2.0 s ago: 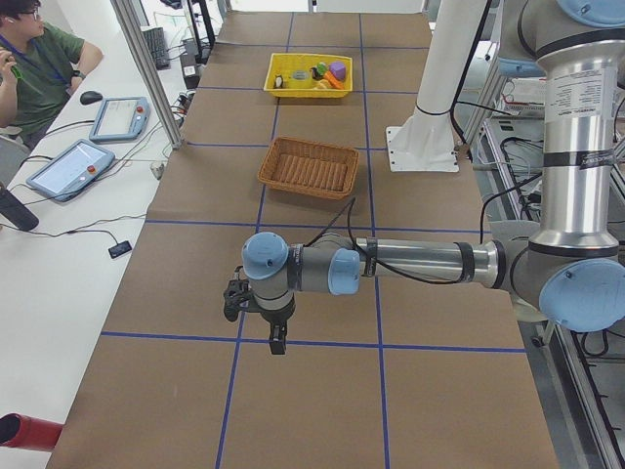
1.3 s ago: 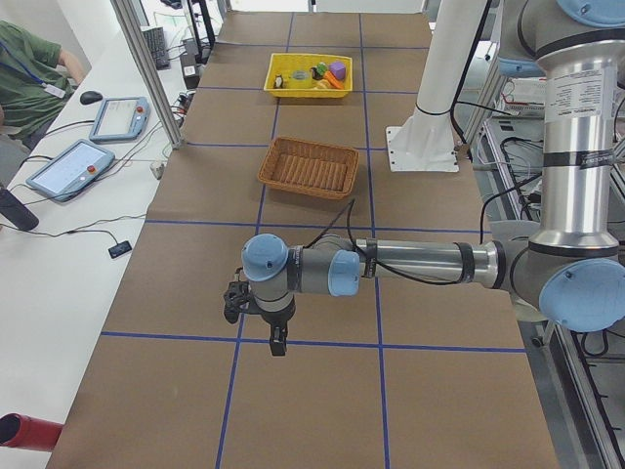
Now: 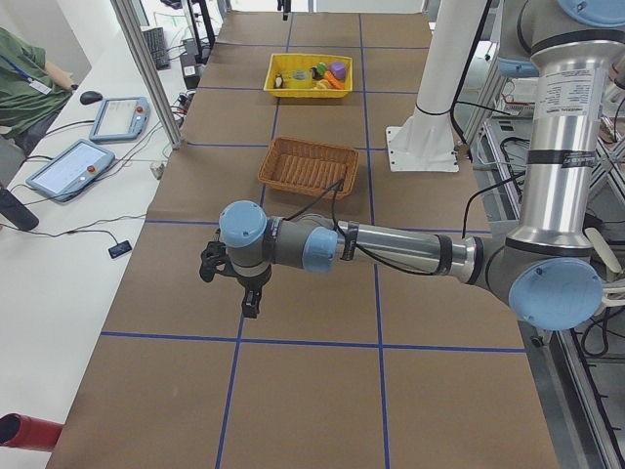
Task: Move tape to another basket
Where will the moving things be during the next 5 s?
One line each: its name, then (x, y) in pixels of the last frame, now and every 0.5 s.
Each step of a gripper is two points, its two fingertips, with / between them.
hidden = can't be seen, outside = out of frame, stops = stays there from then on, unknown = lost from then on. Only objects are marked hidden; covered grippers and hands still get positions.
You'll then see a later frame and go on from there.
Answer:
yellow tape roll: (298, 79) (298, 79) (298, 79) (298, 79) (298, 79) (297, 79) (296, 76) (288, 62) (293, 66) (297, 70) (304, 74)
robot's left gripper: (255, 311)/(262, 278) (246, 305)/(254, 272) (244, 304)/(253, 271) (243, 303)/(252, 270) (242, 303)/(251, 270) (243, 304)/(252, 271) (243, 304)/(252, 271) (237, 296)/(245, 264) (220, 273)/(226, 240) (232, 243)/(232, 211) (252, 206)/(247, 176)
robot's right gripper: (285, 21)/(280, 13) (288, 46)/(283, 39) (296, 62)/(291, 55) (299, 72)/(294, 65) (299, 76)/(294, 69) (299, 78)/(295, 73) (293, 73)/(292, 71) (285, 59)/(283, 58) (281, 65)/(281, 65) (293, 78)/(293, 80) (304, 77)/(304, 79)

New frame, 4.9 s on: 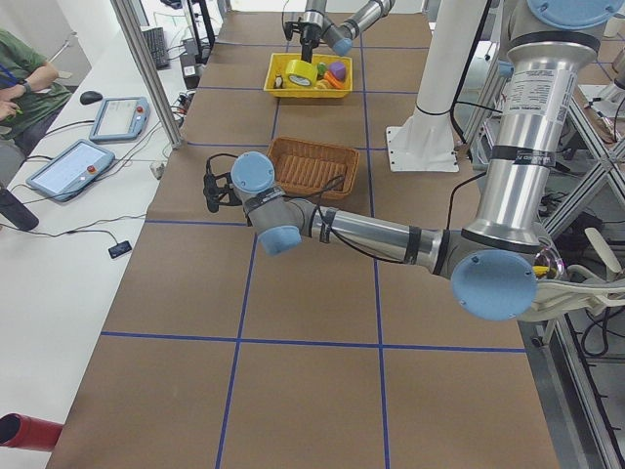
yellow tape roll: (301, 73) (316, 77) (328, 79) (333, 77) (337, 75) (339, 75) (341, 76) stops
robot's left gripper: (250, 215)/(246, 185) (269, 174)/(263, 143) (283, 148)/(284, 119) (293, 122)/(287, 98) (304, 110)/(294, 86) (318, 94)/(308, 70) (330, 86)/(320, 64) (335, 81)/(325, 61) (336, 76)/(329, 61) (335, 75)/(330, 64) (335, 75)/(331, 66)
robot's right gripper: (302, 77)/(302, 79) (317, 81)/(318, 84) (329, 87)/(329, 91) (334, 84)/(334, 88) (337, 81)/(337, 86) stops

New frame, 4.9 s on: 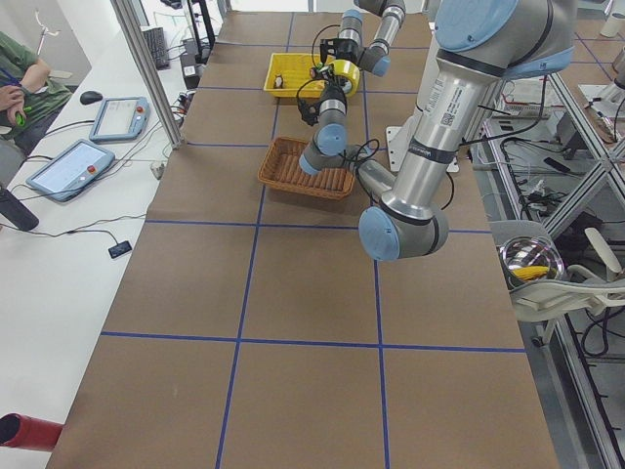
yellow tape roll: (344, 77) (343, 80) (343, 85) (346, 93) (329, 103) (311, 114) (315, 127) (319, 141) (318, 154) (312, 162) (311, 165)
robot's left gripper: (335, 75)/(331, 66) (335, 74)/(331, 67) (335, 74)/(333, 69) (338, 84)/(336, 79) (320, 100)/(319, 94) (310, 101)/(310, 95) (315, 119)/(315, 113) (318, 135)/(318, 130) (317, 149)/(317, 145) (311, 159)/(312, 155) (301, 167)/(306, 153)
robot's right gripper: (340, 85)/(340, 90) (340, 82)/(340, 91) (339, 76)/(340, 92) (328, 67)/(328, 84) (299, 56)/(298, 67) (271, 42)/(269, 45) (262, 28)/(259, 24) (275, 28)/(270, 21) (284, 22)/(280, 15) (289, 17)/(286, 10) (297, 16)/(294, 8)

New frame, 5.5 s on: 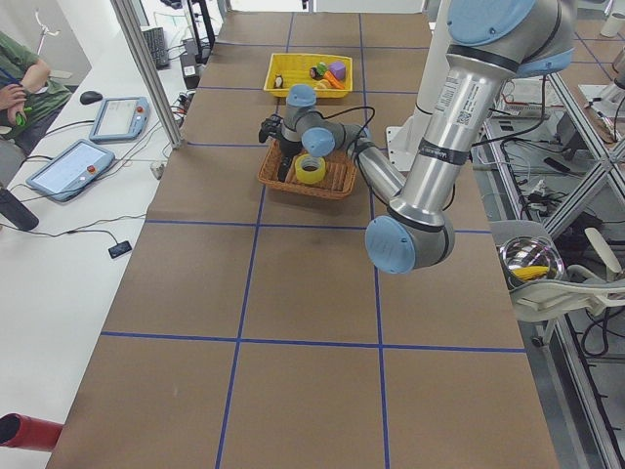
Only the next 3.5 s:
robot's left gripper: (282, 180)/(289, 163) (256, 231)/(267, 210) (228, 319)/(247, 293) (245, 361)/(261, 330) (250, 352)/(264, 319) (257, 343)/(267, 310) stops

